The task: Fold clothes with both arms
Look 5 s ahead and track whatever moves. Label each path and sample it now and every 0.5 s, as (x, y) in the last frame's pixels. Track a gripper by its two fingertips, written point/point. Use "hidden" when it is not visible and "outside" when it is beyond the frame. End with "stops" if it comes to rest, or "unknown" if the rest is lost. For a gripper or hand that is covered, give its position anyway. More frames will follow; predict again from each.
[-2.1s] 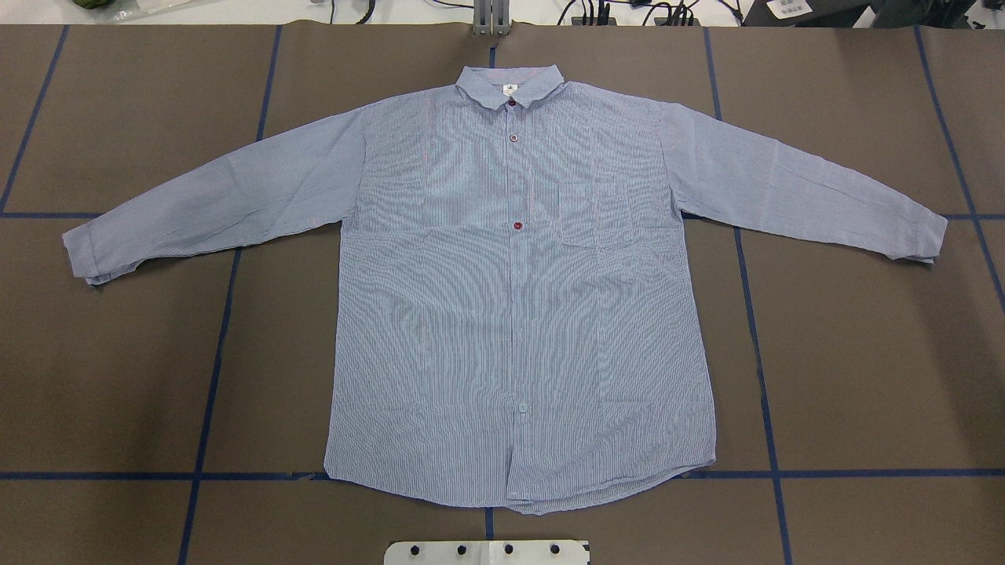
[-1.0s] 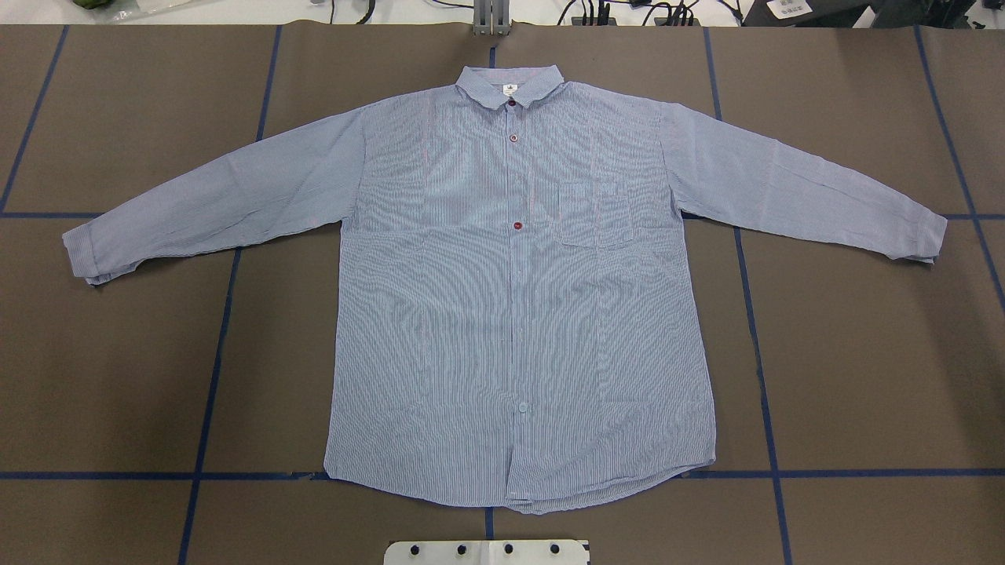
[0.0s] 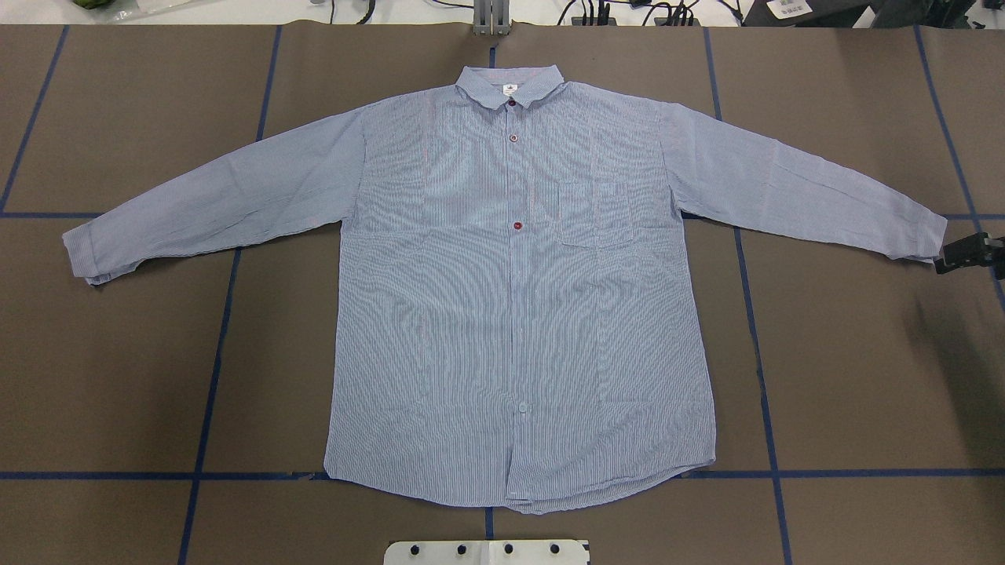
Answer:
robot's right gripper: (941, 268)/(996, 272) (922, 261)/(974, 264) (918, 256)/(965, 258) (924, 257)/(955, 258) (922, 255)/(952, 256) (921, 255)/(951, 256) (921, 257)/(951, 258) (921, 257)/(947, 258) (928, 257)/(937, 258) (934, 254)/(935, 254) (935, 220)/(936, 220)

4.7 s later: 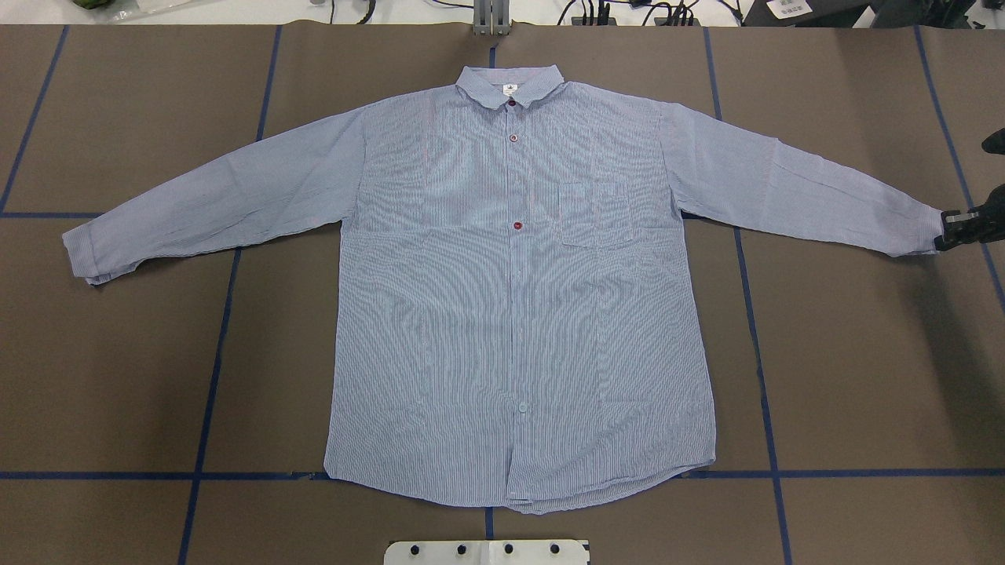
blue striped shirt: (512, 276) (509, 276) (501, 276) (488, 280) stops
robot's right gripper: (938, 245)/(939, 245) (921, 201)/(922, 201) (811, 132)/(811, 132) (644, 91)/(645, 91) (526, 82)/(527, 82) (480, 100)/(481, 100) (449, 145)/(450, 145) (383, 168)/(400, 163) (361, 174)/(413, 161) (403, 163)/(459, 152) (495, 125)/(553, 118)

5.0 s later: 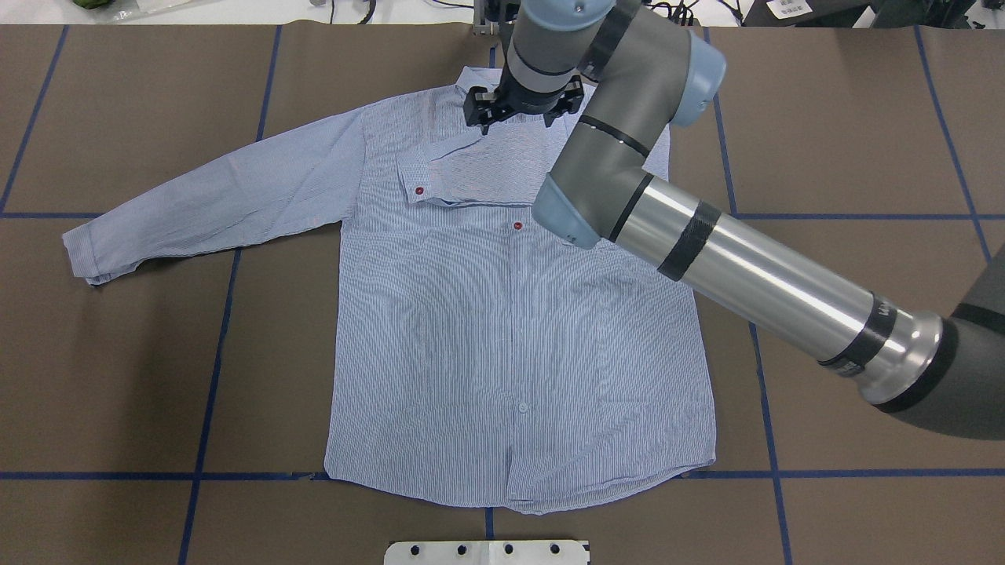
blue striped shirt: (482, 284) (482, 284) (482, 284) (482, 284) (482, 284) (483, 284) (488, 284) (494, 284) (505, 288) (514, 292) (517, 293)
robot's left gripper: outside outside/(29, 214) (38, 256)/(80, 238) (63, 259)/(95, 245) (72, 257)/(87, 251) (78, 256)/(78, 256) (100, 242)/(100, 242) (165, 164)/(165, 164) (268, 94)/(268, 94) (415, 60)/(415, 60) (488, 16)/(488, 16)
robot's right gripper: (487, 128)/(545, 121) (585, 99)/(648, 86) (684, 95)/(749, 79) (721, 91)/(788, 74) (722, 93)/(788, 76) (722, 95)/(788, 78) (735, 104)/(801, 88) (786, 142)/(853, 127) (815, 170)/(882, 156) (829, 185)/(897, 170) (833, 188)/(900, 173)

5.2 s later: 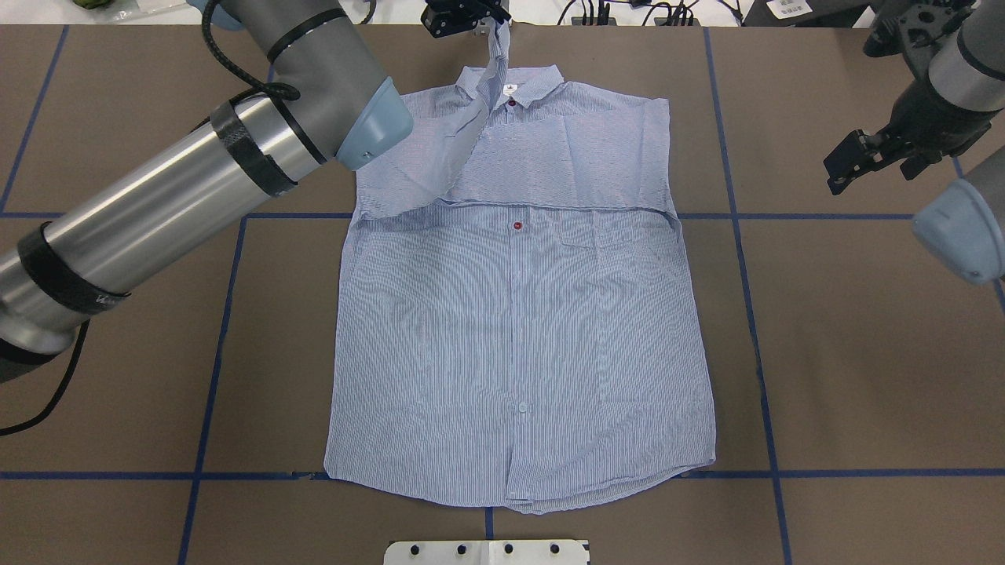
robot's left gripper: (502, 18)/(502, 18) (517, 45)/(517, 45) (558, 116)/(558, 116) (590, 178)/(601, 170) (589, 199)/(635, 169) (525, 200)/(576, 170) (427, 220)/(482, 199) (407, 225)/(464, 203) stops
robot's right gripper: (834, 189)/(902, 175) (835, 190)/(903, 176) (835, 191)/(903, 177) (834, 191)/(902, 178) (825, 190)/(892, 177) (755, 228)/(819, 223) (701, 323)/(764, 324) (685, 414)/(746, 416) (689, 436)/(745, 436) (696, 439)/(734, 440) (703, 442)/(720, 442)

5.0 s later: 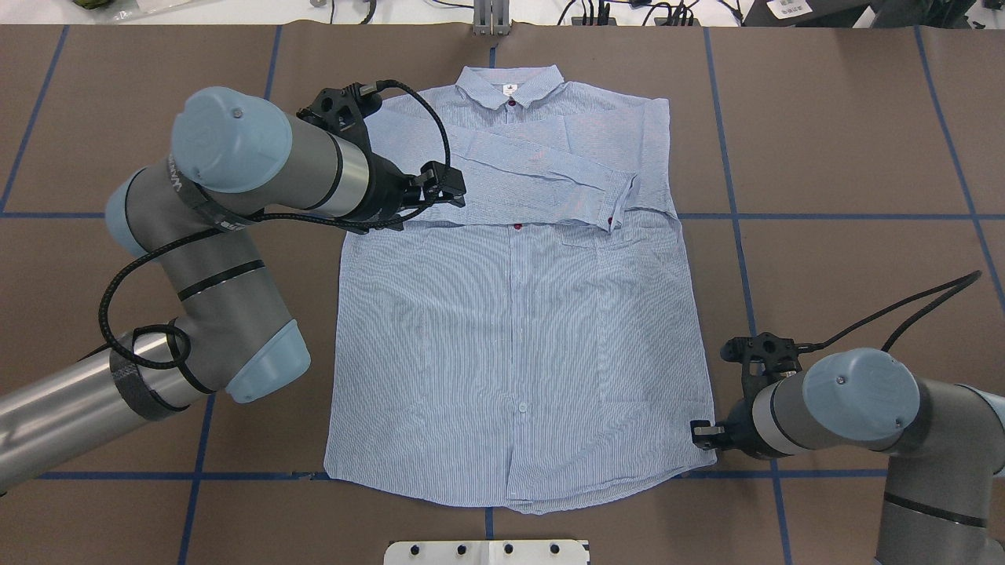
robot's left gripper: (404, 222)/(460, 200) (403, 221)/(459, 199) (400, 222)/(456, 201) (354, 271)/(409, 252) (309, 376)/(363, 361) (310, 426)/(359, 413) (319, 436)/(356, 426) (320, 447)/(353, 438) (323, 449)/(350, 442) (334, 447)/(346, 444) (340, 445)/(341, 445)
robot's right gripper: (703, 442)/(720, 442) (700, 446)/(718, 447) (707, 445)/(708, 445) (701, 439)/(702, 439) (694, 435)/(695, 435) (694, 428)/(695, 428) (695, 426)/(696, 426) (697, 425)/(697, 425) (697, 422)/(697, 422) stops

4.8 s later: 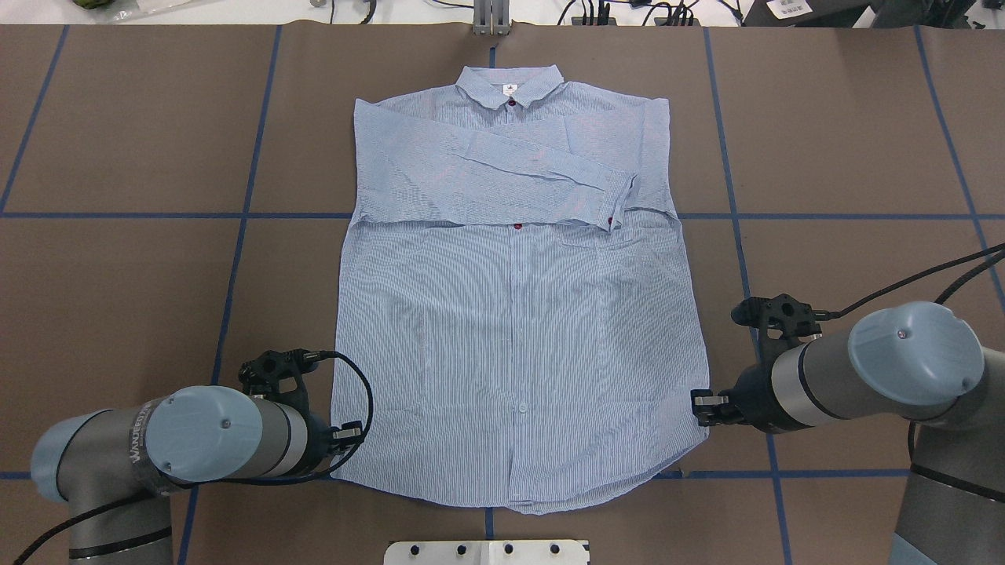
blue striped shirt: (518, 298) (517, 298) (513, 294) (510, 290) (510, 287) (509, 284) (507, 291) (504, 316) (505, 345) (506, 326) (508, 291)
robot's left gripper: (340, 445)/(341, 445) (338, 441)/(338, 441) (323, 449)/(323, 449) (314, 428)/(314, 428) (310, 417)/(311, 417) (321, 421)/(321, 421) (311, 444)/(312, 444) (288, 463)/(288, 463) (285, 504)/(286, 503) (299, 491)/(300, 491) (301, 403)/(301, 403)
robot's right gripper: (701, 417)/(701, 418) (700, 413)/(701, 413) (710, 395)/(710, 395) (721, 381)/(721, 381) (727, 373)/(727, 373) (728, 371)/(728, 371) (735, 371)/(735, 372) (763, 393)/(763, 393) (786, 435)/(786, 435) (773, 390)/(773, 390) (758, 305)/(758, 305)

